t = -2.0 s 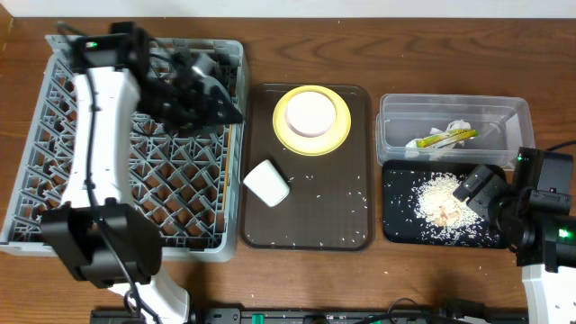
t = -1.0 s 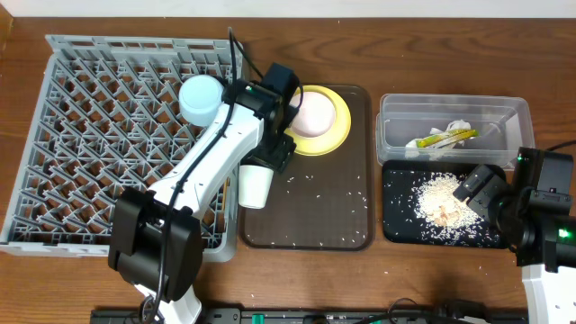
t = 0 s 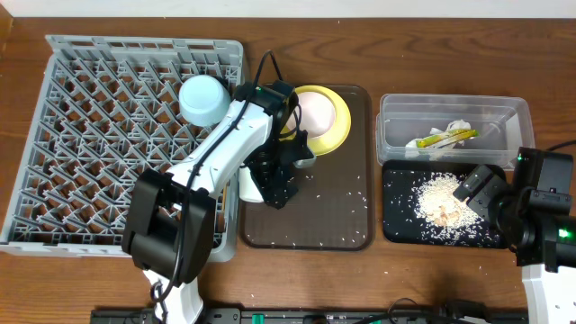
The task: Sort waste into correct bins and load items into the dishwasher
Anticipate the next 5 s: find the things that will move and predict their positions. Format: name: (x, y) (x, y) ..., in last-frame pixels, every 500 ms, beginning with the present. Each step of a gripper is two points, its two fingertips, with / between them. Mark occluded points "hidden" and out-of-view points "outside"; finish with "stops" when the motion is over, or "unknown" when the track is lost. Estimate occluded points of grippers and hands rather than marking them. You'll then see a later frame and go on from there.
white cup: (255, 182) (255, 176) (254, 176) (255, 179) (255, 195) (257, 205) (268, 209) (278, 209) (281, 213) (286, 217) (290, 230)
robot's left gripper: (262, 175)/(279, 207) (273, 171)/(290, 202) (271, 145)/(285, 177) (255, 143)/(269, 175) (253, 169)/(263, 192) (270, 196)/(279, 214) (261, 173)/(276, 192) (274, 182)/(291, 198) (277, 191)/(296, 204) (287, 191)/(314, 199) (262, 167)/(302, 175)

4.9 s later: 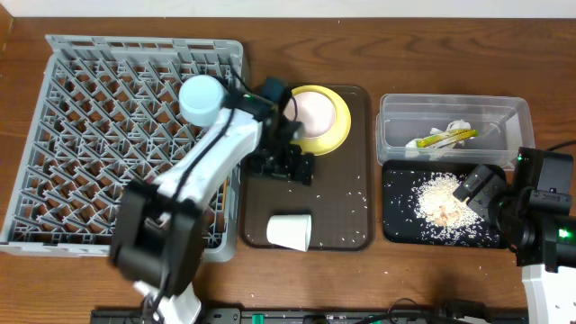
white cup: (290, 231) (290, 225) (291, 228) (292, 230) (297, 218) (299, 208) (300, 198) (311, 182) (335, 173) (349, 172) (353, 172)
robot's left gripper: (271, 175)/(309, 183) (241, 185)/(286, 183) (240, 229)/(265, 229) (261, 244)/(287, 248) (281, 233)/(308, 237) (257, 236)/(300, 234) (258, 215)/(287, 189) (287, 195)/(304, 164) (284, 190)/(305, 158) (297, 131)/(343, 125) (345, 148)/(385, 152)

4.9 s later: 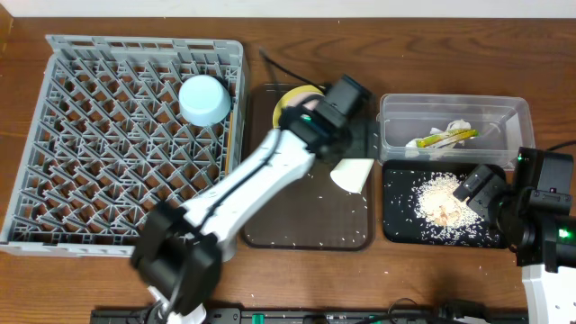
white cup: (353, 172) (352, 173) (345, 181) (340, 186) (339, 188) (336, 188) (330, 192) (269, 134) (169, 124) (159, 125) (161, 127)
robot's left gripper: (334, 143)/(378, 145) (350, 147)/(384, 167) (338, 158)/(365, 181) (318, 174)/(344, 198) (328, 163)/(355, 187) (327, 169)/(348, 188) (323, 170)/(343, 188) (240, 112)/(273, 118) (142, 104)/(172, 94) (133, 102)/(159, 92) (135, 95)/(162, 86)

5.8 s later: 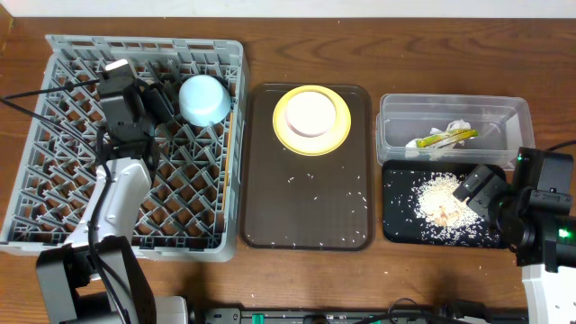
robot's left gripper: (127, 97)/(154, 87) (128, 99)/(155, 89) (127, 97)/(155, 87) (119, 99)/(152, 87) (158, 145)/(178, 134) (214, 147)/(243, 139) (105, 184)/(150, 151) (55, 216)/(94, 172) stops
robot's right gripper: (468, 182)/(508, 216) (468, 182)/(508, 216) (468, 182)/(508, 216) (468, 182)/(508, 216) (467, 182)/(508, 216) (467, 182)/(508, 216) (468, 178)/(509, 212) (448, 147)/(481, 170) (311, 102)/(352, 96) (281, 126)/(305, 116) (299, 132)/(299, 132)

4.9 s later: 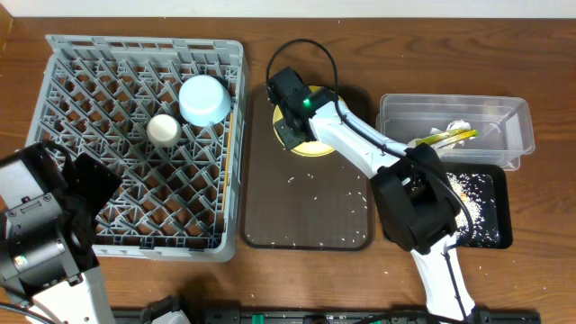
pale pink bowl: (311, 113) (326, 94) (326, 135) (326, 176) (329, 190) (324, 187) (256, 159) (168, 162) (136, 212) (151, 204) (166, 195)
robot's right gripper: (297, 131)/(297, 131) (302, 107)/(302, 107) (304, 140)/(304, 140) (297, 207)/(309, 198) (307, 207)/(311, 205) (315, 210)/(315, 210) (230, 161)/(230, 161) (175, 173)/(175, 173) (143, 221)/(143, 221) (156, 207)/(156, 207) (176, 188)/(179, 187)

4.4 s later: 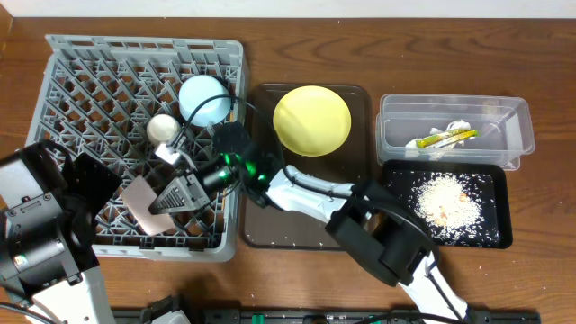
pale pink bowl: (148, 205) (163, 197) (176, 205) (182, 211) (183, 212) (185, 212) (186, 212) (188, 213) stops
yellow plate: (311, 121) (311, 121) (311, 121) (311, 121) (311, 121) (311, 121) (311, 121) (311, 121) (311, 121) (305, 130) (296, 143)
robot's right gripper: (153, 210)/(153, 210) (173, 190)/(175, 190) (190, 175)/(193, 175) (229, 113)/(232, 116) (299, 93)/(315, 94) (194, 193)/(204, 177) (161, 219)/(166, 208) (187, 209)/(187, 209) (259, 116)/(276, 105) (312, 120)/(334, 113) (293, 169)/(294, 169)

